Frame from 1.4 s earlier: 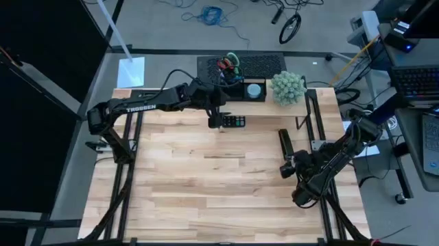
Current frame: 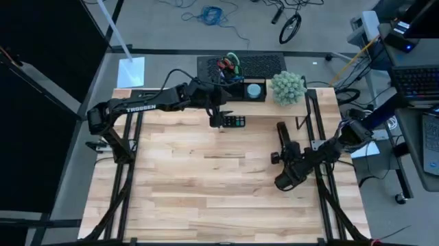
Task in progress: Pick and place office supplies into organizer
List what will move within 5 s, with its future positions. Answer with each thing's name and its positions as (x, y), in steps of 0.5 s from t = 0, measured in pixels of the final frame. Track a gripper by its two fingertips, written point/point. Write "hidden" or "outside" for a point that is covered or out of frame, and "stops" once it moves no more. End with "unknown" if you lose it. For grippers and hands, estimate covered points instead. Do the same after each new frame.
black stapler: (284, 138) (284, 133) (284, 128) (285, 123) (285, 121) (285, 118) stops
right gripper: (281, 146)/(290, 145) (281, 140)/(290, 140) (281, 135)/(290, 134) (281, 130)/(290, 130) (281, 127)/(290, 127) (281, 125)/(291, 125) (280, 123)/(291, 123) (280, 123)/(292, 123) (279, 123)/(292, 123) (278, 127)/(291, 125) (277, 132)/(289, 127)

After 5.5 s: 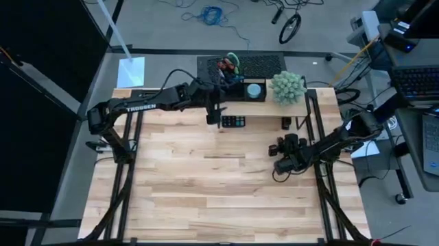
left gripper: (228, 107)/(226, 100) (229, 109)/(228, 99) (229, 109)/(228, 99) (229, 109)/(228, 99) (229, 109)/(228, 99) (229, 109)/(228, 99) (229, 109)/(228, 99) (229, 109)/(228, 99) (224, 111)/(224, 96) (218, 115)/(219, 92) (210, 118)/(209, 99)
right gripper: (282, 138)/(286, 137) (283, 130)/(287, 129) (285, 127)/(289, 127) (285, 126)/(289, 126) (286, 126)/(290, 126) (287, 126)/(292, 126) (287, 126)/(291, 126) (284, 126)/(289, 126) (274, 131)/(277, 130) (262, 137)/(263, 135) (261, 137)/(263, 135)

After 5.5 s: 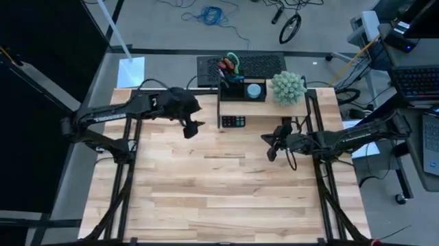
red-handled scissors: (229, 71) (229, 71) (229, 71) (229, 71) (229, 71) (229, 69) (233, 67) (253, 102) (274, 145) (289, 167) (297, 176)
left gripper: (206, 123)/(202, 108) (213, 115)/(209, 100) (215, 105)/(211, 90) (204, 104)/(198, 90) (201, 102)/(195, 87) (199, 100)/(193, 85) (199, 100)/(193, 85) (199, 99)/(193, 84) (199, 99)/(193, 84) (202, 100)/(196, 85) (203, 101)/(197, 86)
right gripper: (261, 137)/(262, 135) (255, 129)/(258, 123) (247, 92)/(257, 79) (233, 72)/(238, 59) (229, 71)/(233, 62) (226, 68)/(229, 62) (232, 65)/(234, 61) (250, 99)/(253, 95) (269, 142)/(273, 139) (285, 163)/(289, 161) (294, 170)/(299, 169)

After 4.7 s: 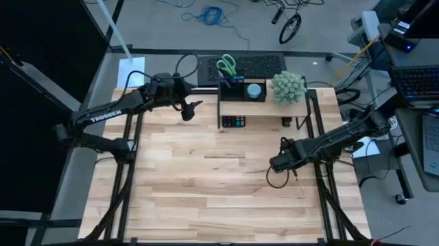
red-handled scissors: (294, 172) (299, 178) stops
green-handled scissors: (231, 71) (231, 71) (231, 71) (231, 71) (231, 71) (231, 71) (230, 72) (229, 70) (228, 62) (227, 54) (238, 87)
right gripper: (291, 168)/(295, 166) (297, 172)/(301, 171) (296, 174)/(304, 170) (274, 159)/(284, 149) (243, 106)/(251, 92) (232, 74)/(237, 61) (227, 73)/(231, 62) (226, 68)/(230, 63) (226, 58)/(228, 54) (225, 48)/(227, 45) (235, 82)/(238, 78)

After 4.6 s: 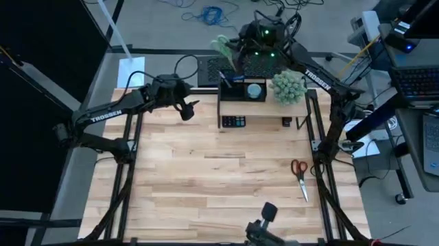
green-handled scissors: (226, 53) (241, 95) (257, 137) (279, 176) (296, 174) (304, 177) (303, 181) stops
right gripper: (225, 46)/(227, 43) (238, 91)/(240, 87) (250, 135)/(254, 131) (274, 172)/(279, 169) (292, 172)/(296, 169) (298, 174)/(303, 171) (295, 177)/(302, 172) (279, 168)/(290, 158) (241, 125)/(249, 113) (221, 89)/(226, 77) (220, 83)/(225, 74)

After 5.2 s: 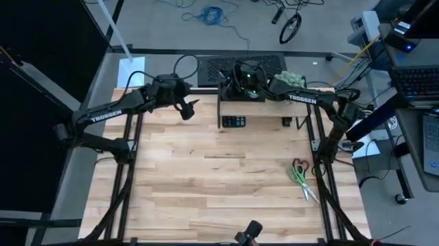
lavender pen: (226, 81) (226, 79) (228, 74) (235, 80) (256, 128) (273, 168) (275, 170) stops
right gripper: (220, 81)/(224, 72) (221, 76)/(223, 73) (224, 69)/(226, 66) (233, 73)/(235, 71) (252, 121)/(256, 119) (270, 161)/(274, 159) (272, 164)/(277, 162) (264, 151)/(274, 146) (231, 102)/(235, 89) (220, 86)/(225, 76) (220, 84)/(225, 76)

